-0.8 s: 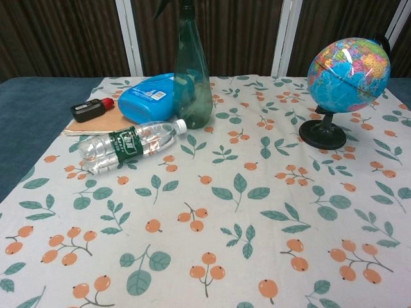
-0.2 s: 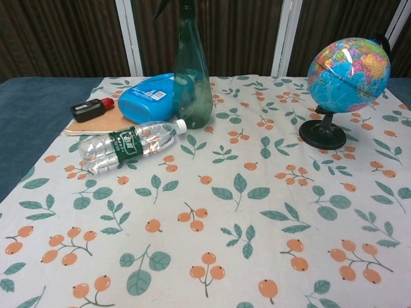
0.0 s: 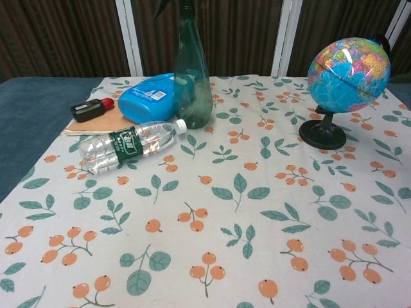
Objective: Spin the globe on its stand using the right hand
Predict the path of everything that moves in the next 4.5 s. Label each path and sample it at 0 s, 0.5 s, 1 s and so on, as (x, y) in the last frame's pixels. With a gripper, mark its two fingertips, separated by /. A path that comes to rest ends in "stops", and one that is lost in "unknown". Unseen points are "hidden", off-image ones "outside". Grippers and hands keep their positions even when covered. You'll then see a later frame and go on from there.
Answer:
colorful globe on black stand: (344, 87) (344, 87) (340, 85) (333, 81) (345, 87) (344, 86) stops
black robot gripper: outside (331, 67)/(333, 66) (349, 77)/(351, 76) (365, 82)/(367, 80) (390, 81)/(391, 80) (384, 80)/(386, 79) (348, 68)/(350, 67) (354, 66)/(356, 65) (371, 75)/(372, 73) (383, 83)/(385, 81)

